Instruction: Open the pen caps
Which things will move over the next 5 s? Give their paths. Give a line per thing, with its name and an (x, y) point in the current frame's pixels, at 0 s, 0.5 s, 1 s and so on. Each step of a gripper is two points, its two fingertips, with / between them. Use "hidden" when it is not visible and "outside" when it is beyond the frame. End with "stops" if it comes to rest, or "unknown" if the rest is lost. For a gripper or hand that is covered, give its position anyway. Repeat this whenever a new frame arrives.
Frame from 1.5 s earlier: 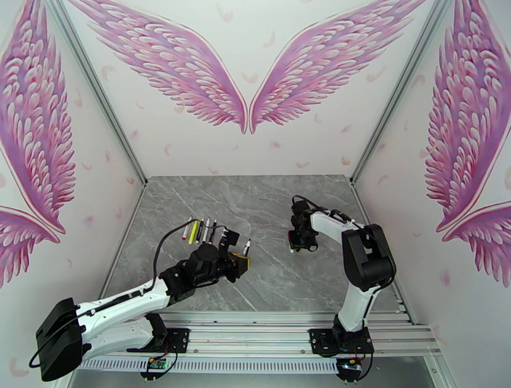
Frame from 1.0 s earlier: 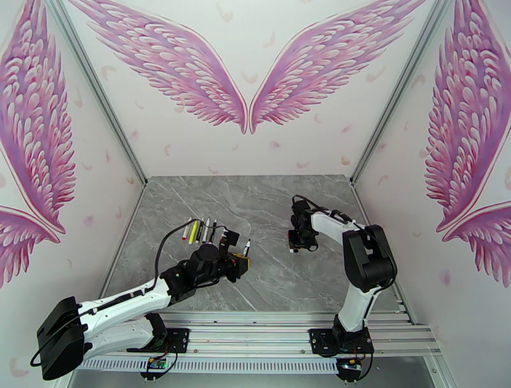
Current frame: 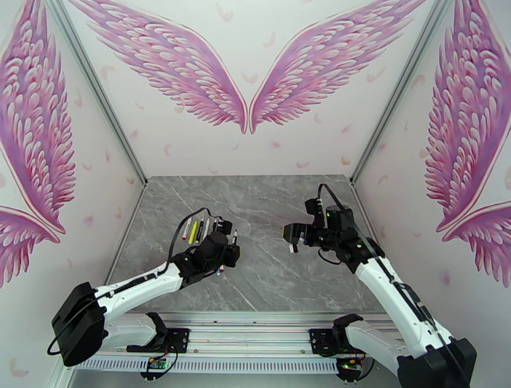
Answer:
white pen with dark grip: (232, 245) hidden hidden hidden hidden (220, 232) stops
left gripper: (235, 251)/(231, 249) (230, 244)/(226, 243) (225, 237)/(221, 236) (223, 236)/(219, 235) (222, 236)/(218, 235) (222, 236)/(218, 235) (224, 236)/(216, 234) (224, 241)/(215, 239) (223, 250)/(214, 248) (222, 258)/(213, 257) (221, 263)/(212, 261)

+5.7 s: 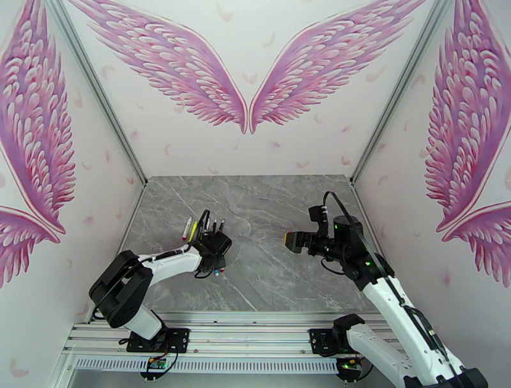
blue pen: (216, 262) (214, 263) (215, 264) (228, 259) (254, 257) (265, 258) stops
translucent pen cap: hidden hidden hidden (236, 241) (260, 242) (271, 245) stops
left gripper: (221, 265)/(212, 264) (217, 265)/(212, 265) (218, 266)/(213, 266) (229, 263)/(225, 261) (254, 263)/(251, 260) (265, 264)/(262, 261) (269, 264)/(266, 261) stops
right gripper: (284, 236)/(287, 244) (284, 237)/(287, 245) (284, 238)/(287, 246) (280, 239)/(283, 247) (274, 236)/(277, 243) (272, 237)/(276, 244) (271, 238)/(275, 245) (271, 239)/(275, 244) (271, 239)/(274, 243) stops

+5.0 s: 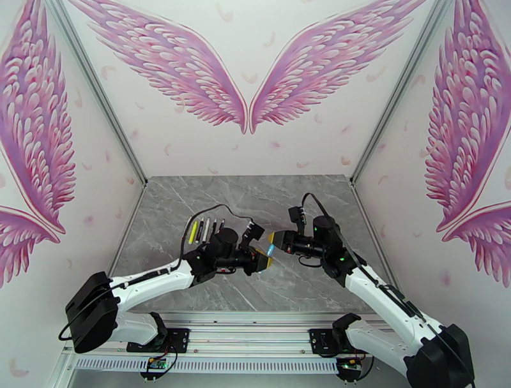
blue pen: (267, 257) (267, 259) (263, 257) (255, 259) (245, 257) (238, 250) (237, 249) (238, 252) stops
left gripper: (269, 263)/(265, 259) (268, 263)/(264, 259) (263, 263)/(259, 259) (255, 265)/(251, 261) (246, 264)/(242, 260) (239, 257)/(235, 254) stops
right gripper: (269, 236)/(272, 241) (271, 239)/(275, 244) (269, 235)/(272, 239) (274, 226)/(277, 231) (285, 228)/(287, 233) (292, 247)/(295, 251) (296, 252)/(299, 254) (297, 250)/(301, 251) (297, 249)/(301, 250) (295, 247)/(302, 248) (292, 243)/(301, 246)

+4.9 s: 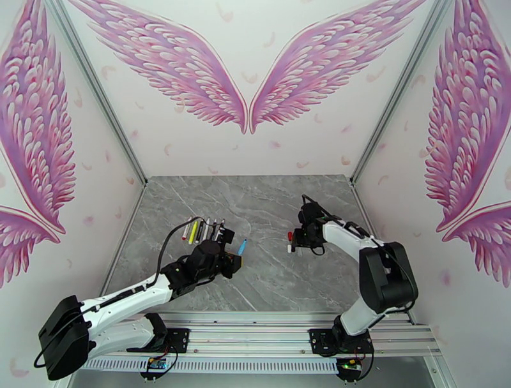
blue pen: (240, 253) (236, 251) hidden hidden hidden hidden hidden (228, 230) stops
left gripper: (240, 259)/(236, 257) (237, 257)/(233, 254) (235, 250)/(230, 248) (234, 242)/(229, 241) (232, 237)/(227, 236) (231, 235)/(225, 234) (230, 243)/(223, 242) (229, 253)/(221, 252) (228, 258)/(218, 257) stops
right gripper: (293, 244)/(303, 246) (290, 240)/(295, 246) (289, 242)/(292, 250) (289, 247)/(292, 255) (289, 248)/(292, 256) (289, 248)/(292, 256) (288, 250)/(292, 258) (288, 253)/(291, 261) stops

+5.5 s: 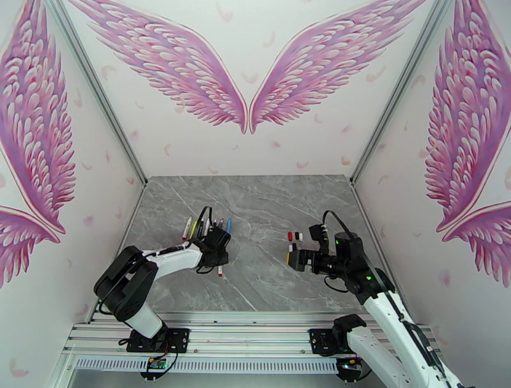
white marker with red end: (220, 260) (235, 266) (255, 266) (264, 267) (265, 268) (265, 268) (264, 267) stops
red marker cap: hidden (237, 251) (255, 249) hidden hidden hidden hidden hidden hidden hidden hidden
left gripper: (224, 262)/(218, 262) (237, 266)/(233, 265) (258, 267)/(254, 264) (266, 269)/(263, 266) (267, 270)/(264, 266) (267, 270)/(264, 267) (267, 269)/(264, 266) (267, 269)/(263, 265) stops
right gripper: (287, 255)/(291, 263) (278, 253)/(281, 260) (266, 249)/(270, 257) (262, 248)/(268, 254) (265, 248)/(269, 253) (265, 248)/(268, 253) (264, 248)/(268, 252) (263, 247)/(267, 251) (261, 245)/(265, 250) (264, 243)/(267, 247) (270, 237)/(274, 241)

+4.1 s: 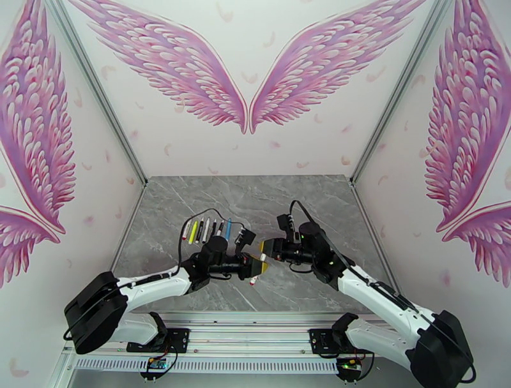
white marker with red end: (259, 265) (262, 262) (262, 268) (255, 271) (243, 263) (243, 264) (243, 265) stops
left gripper: (264, 268)/(260, 264) (266, 265)/(262, 260) (266, 270)/(262, 265) (258, 273)/(253, 269) (247, 265)/(242, 261) (247, 266)/(242, 263) (246, 267)/(241, 264) (246, 267)/(241, 264) (246, 267)/(241, 264) (245, 267)/(240, 265) (242, 266)/(237, 264)
right gripper: (261, 245)/(264, 250) (264, 242)/(268, 247) (273, 234)/(276, 238) (287, 231)/(291, 235) (296, 240)/(300, 243) (298, 243)/(303, 245) (299, 246)/(305, 247) (299, 246)/(306, 247) (298, 246)/(308, 247) (297, 241)/(305, 244) (294, 235)/(298, 243)

